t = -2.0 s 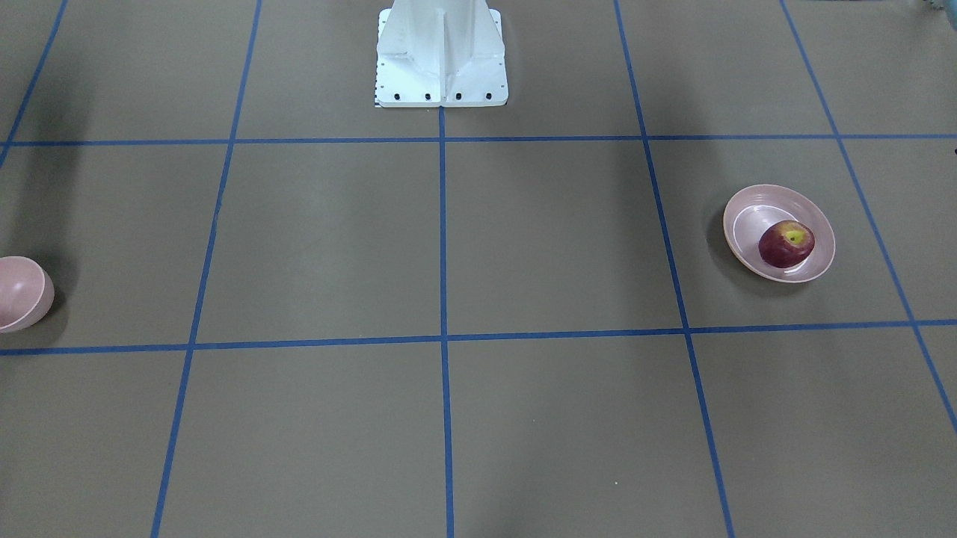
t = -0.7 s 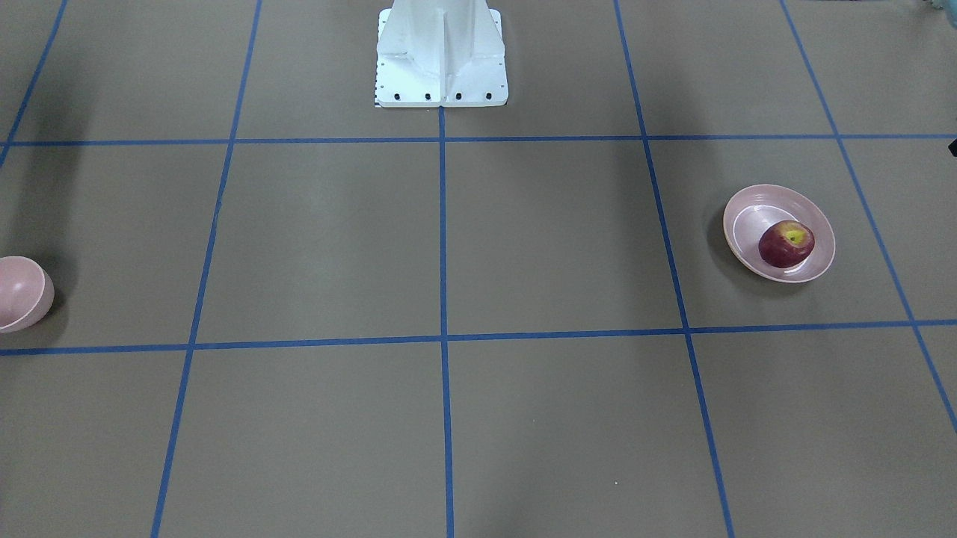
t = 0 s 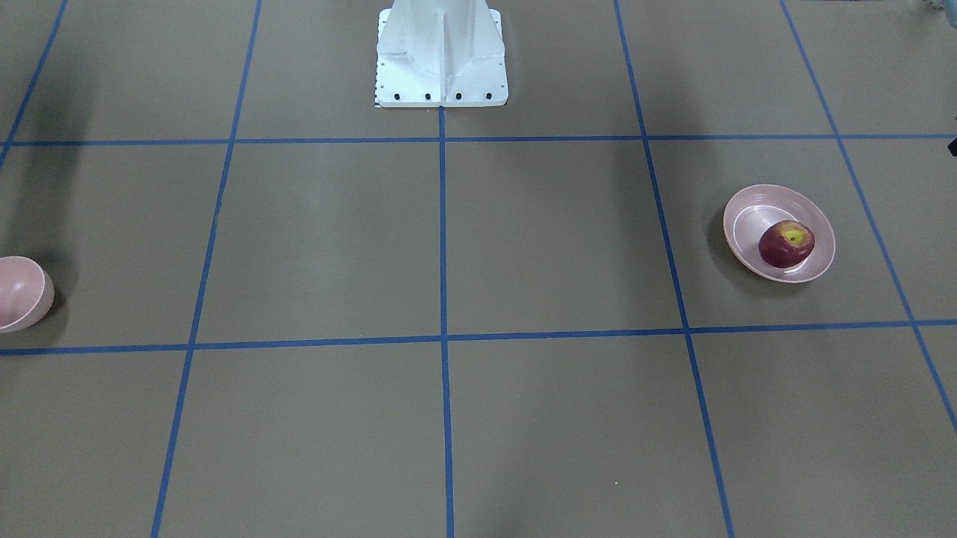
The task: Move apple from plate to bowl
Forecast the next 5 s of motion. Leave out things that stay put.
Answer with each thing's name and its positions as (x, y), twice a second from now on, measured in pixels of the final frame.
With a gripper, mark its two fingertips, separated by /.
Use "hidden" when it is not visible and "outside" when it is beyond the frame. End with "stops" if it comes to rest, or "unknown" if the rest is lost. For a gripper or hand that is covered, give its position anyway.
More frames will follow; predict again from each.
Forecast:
small pink bowl: (15, 293) (15, 293) (15, 293) (15, 293) (22, 290) (29, 288) (38, 286) (171, 297) (305, 309) (435, 320) (450, 321)
robot's right gripper: outside outside outside (13, 278)/outside (15, 288)/outside (0, 292)/outside (4, 293)/(1, 294) (151, 300)/(148, 300) (337, 313)/(335, 313) (401, 320)/(398, 320) (423, 317)/(421, 317)

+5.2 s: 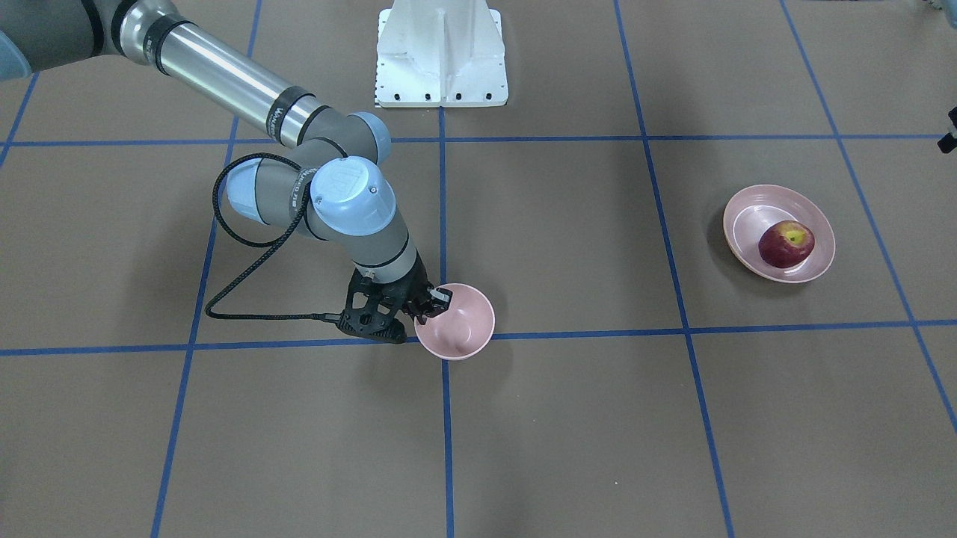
red apple: (787, 244) (787, 244) (787, 244) (787, 244) (787, 244) (786, 243) (782, 241) (777, 230) (672, 265) (559, 304) (490, 324)
robot's left gripper: outside/(944, 150) (956, 170)/(905, 166) (861, 204)/(811, 203) (834, 241)/(782, 241) (824, 245)/(774, 246) (811, 246)/(762, 246) (807, 247)/(762, 247) (796, 232)/(755, 231) (706, 224)/(660, 226) (573, 274)/(524, 283) (485, 323)/(436, 336)
robot's right gripper: (423, 319)/(420, 318) (429, 317)/(394, 311) (273, 286)/(221, 283) (223, 266)/(170, 266) (224, 265)/(171, 266) (224, 265)/(171, 266) (225, 265)/(172, 266) (225, 264)/(172, 265) (196, 270)/(143, 269) (88, 266)/(29, 270) (45, 254)/outside

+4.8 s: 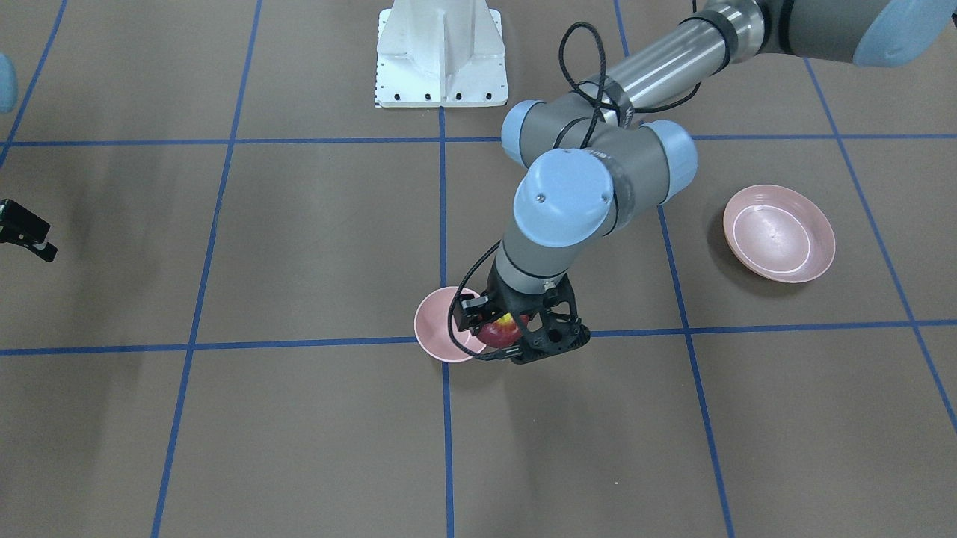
red apple: (501, 324) (477, 323) (456, 322) stops
robot's left gripper: (521, 315)/(472, 327) (471, 316)/(423, 329) (480, 315)/(433, 328) (482, 311)/(428, 325) (545, 271)/(489, 282) (737, 223)/(677, 221) (903, 205)/(838, 195) outside/(912, 199) outside/(920, 191) outside/(936, 164) outside/(950, 150)
robot's right gripper: (52, 257)/outside (44, 254)/outside (44, 254)/outside (44, 254)/outside (42, 254)/outside (20, 253)/outside outside outside outside outside outside

